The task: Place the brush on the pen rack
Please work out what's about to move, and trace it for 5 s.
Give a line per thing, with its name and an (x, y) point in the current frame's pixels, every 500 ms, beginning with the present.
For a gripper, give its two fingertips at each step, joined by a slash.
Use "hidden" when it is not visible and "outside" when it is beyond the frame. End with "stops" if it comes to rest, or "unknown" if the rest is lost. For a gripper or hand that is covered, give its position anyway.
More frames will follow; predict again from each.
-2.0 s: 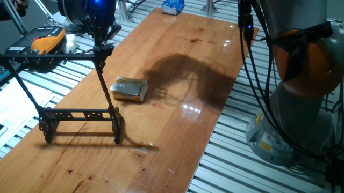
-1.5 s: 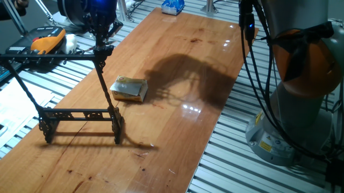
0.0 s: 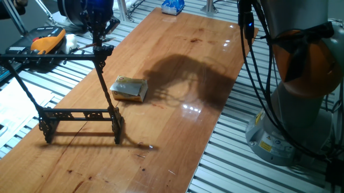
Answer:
thin dark calligraphy brush: (93, 45) (93, 45) (93, 45) (93, 45) (93, 46) (93, 47) (93, 48) (93, 50) (92, 52) stops
gripper: (96, 45)/(98, 46) (96, 45)/(98, 46) (96, 45)/(98, 46) (96, 46)/(98, 46) (96, 47)/(98, 48) (96, 47)/(98, 47) (96, 48)/(99, 49) (96, 50)/(98, 51) (96, 53)/(98, 53) stops

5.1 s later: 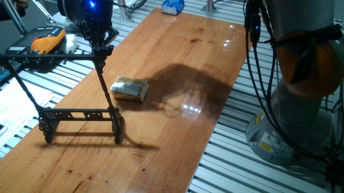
thin dark calligraphy brush: (92, 54) (92, 56) (92, 57) (92, 58) (92, 59) (92, 61) (89, 68) (84, 80) (82, 85) stops
gripper: (95, 55)/(97, 55) (95, 59)/(97, 60) (95, 60)/(97, 61) (94, 61)/(96, 61) (94, 61)/(97, 62) (94, 62)/(97, 63) (94, 65)/(96, 66) (93, 65)/(98, 67) (91, 65)/(99, 68) (92, 65)/(100, 68) (101, 64)/(101, 64)

